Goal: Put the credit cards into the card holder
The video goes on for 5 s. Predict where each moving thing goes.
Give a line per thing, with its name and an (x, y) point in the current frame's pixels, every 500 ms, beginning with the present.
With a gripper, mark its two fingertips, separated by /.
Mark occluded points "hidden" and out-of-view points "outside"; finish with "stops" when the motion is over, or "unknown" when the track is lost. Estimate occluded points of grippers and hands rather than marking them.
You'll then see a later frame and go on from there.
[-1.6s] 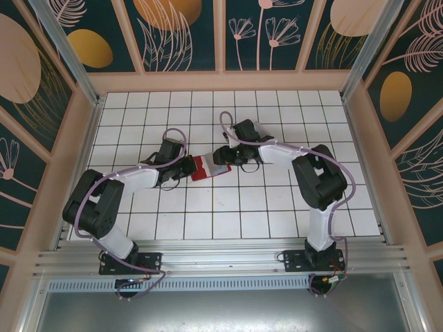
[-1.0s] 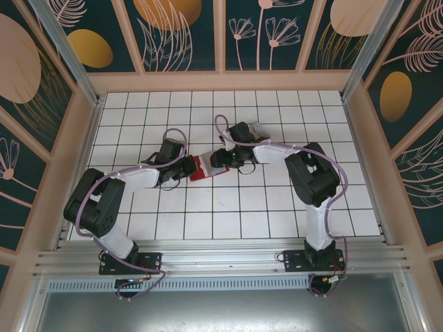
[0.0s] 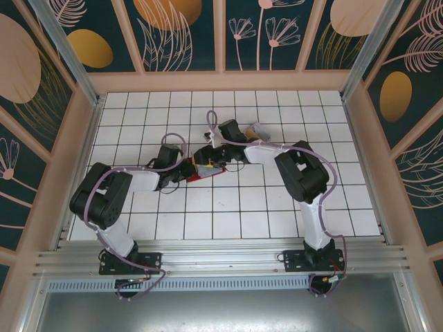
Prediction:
red card holder: (204, 167) (196, 166) (189, 166) (187, 165) (186, 165) (186, 166) (188, 166) (200, 169) (209, 168) stops
robot's left gripper: (193, 169)/(194, 169) (190, 170)/(190, 169) (179, 168)/(189, 164) (173, 170)/(183, 166) (152, 173)/(159, 168) (159, 171)/(159, 171) (161, 169)/(162, 168) (176, 160)/(177, 159) (187, 164)/(189, 162) (185, 149)/(190, 146) (198, 157)/(201, 155)
robot's right gripper: (193, 162)/(200, 164) (188, 163)/(193, 166) (186, 158)/(191, 161) (184, 161)/(190, 164) (182, 161)/(189, 163) (171, 168)/(180, 168) (172, 169)/(181, 169) (180, 170)/(189, 170) (193, 166)/(202, 167) (197, 149)/(206, 151) (214, 156)/(225, 157)

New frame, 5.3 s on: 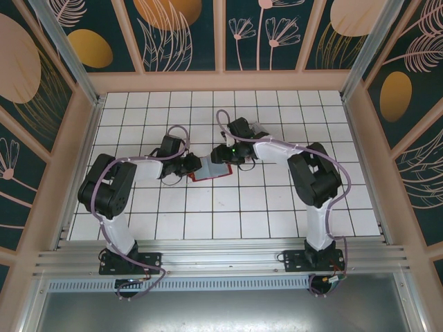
red card holder: (210, 167) (210, 167) (209, 167) (207, 167) (200, 169) stops
robot's left gripper: (198, 166)/(201, 165) (199, 165)/(201, 165) (200, 165)/(201, 165) (197, 165)/(201, 164) (184, 161)/(192, 157) (174, 160)/(182, 157) (192, 144)/(200, 141) (226, 139)/(234, 136) (235, 139)/(242, 137) stops
robot's right gripper: (213, 160)/(224, 161) (209, 162)/(220, 162) (204, 163)/(214, 163) (199, 162)/(208, 163) (197, 160)/(206, 161) (211, 161)/(220, 162) (258, 125)/(270, 128) (263, 137)/(276, 138) (261, 133)/(274, 134) (263, 133)/(274, 133) (265, 130)/(275, 131)

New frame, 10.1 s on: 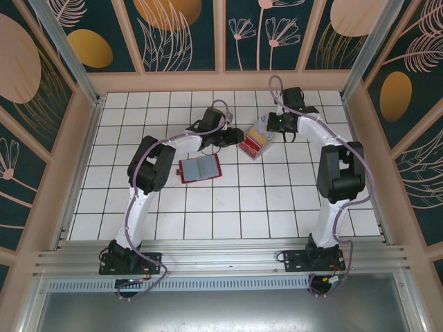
white credit card: (264, 125) (265, 125) (264, 125) (242, 140) (220, 155) (209, 163) (205, 165) (201, 165) (197, 165) (192, 166) (195, 168)
robot's left gripper: (237, 141)/(244, 138) (237, 141)/(244, 138) (236, 141)/(244, 138) (232, 132)/(241, 130) (187, 164)/(193, 162) (178, 176)/(182, 175) (179, 176)/(182, 175) (181, 176)/(185, 174) (184, 176)/(188, 174) (184, 177)/(188, 175) (181, 167)/(188, 164)
robot's right gripper: (271, 126)/(271, 126) (273, 124)/(273, 124) (272, 123)/(272, 123) (267, 124)/(268, 124) (227, 151)/(227, 151) (211, 165)/(211, 166) (209, 164)/(209, 164) (207, 163)/(207, 164) (203, 164)/(203, 164) (198, 165)/(199, 165) (200, 166)/(204, 166)

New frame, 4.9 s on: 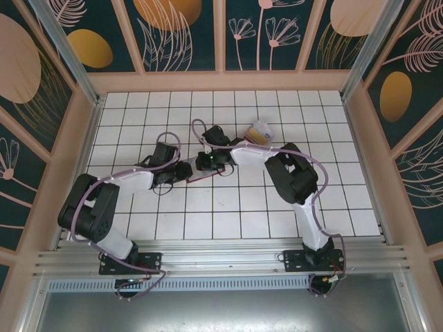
white credit card: (195, 168) (194, 169) hidden hidden hidden (208, 167) stops
robot's left gripper: (183, 174)/(190, 171) (180, 149)/(186, 147) (182, 166)/(185, 165) (202, 180)/(206, 179) (217, 176)/(221, 174) (212, 153)/(218, 152) (223, 132)/(230, 130) (234, 136)/(241, 135) stops
robot's right gripper: (198, 167)/(201, 167) (214, 161)/(218, 161) (217, 171)/(220, 171) (201, 151)/(204, 151) (206, 151)/(209, 151) (225, 129)/(230, 129) (269, 128)/(278, 131) (266, 121)/(275, 122) (261, 119)/(268, 120) (260, 121)/(265, 122) (261, 118)/(262, 118)

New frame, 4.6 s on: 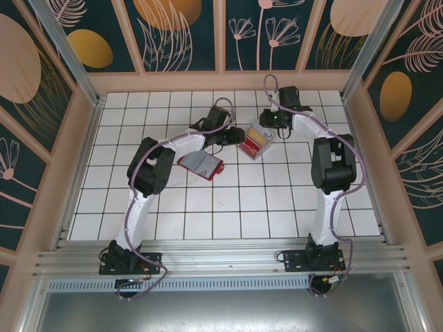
white credit card: (263, 129) (263, 128) (263, 126) (261, 125) (252, 127) (247, 128) (247, 127) (247, 125) (245, 126) (235, 133) (223, 144)
robot's left gripper: (237, 138)/(243, 137) (237, 138)/(244, 137) (238, 139)/(244, 138) (237, 136)/(244, 134) (237, 129)/(241, 127) (239, 125)/(242, 123) (239, 125)/(242, 122) (241, 123)/(241, 123) (237, 124)/(238, 124) (234, 127)/(236, 125) (190, 137)/(195, 135)
robot's right gripper: (261, 121)/(264, 121) (261, 117)/(262, 117) (262, 116)/(263, 116) (264, 113)/(264, 113) (253, 120)/(253, 121) (249, 118)/(250, 118) (249, 117)/(250, 117) (250, 116)/(250, 116) (248, 120)/(250, 122) (246, 126)/(246, 126) (220, 149)/(221, 149)

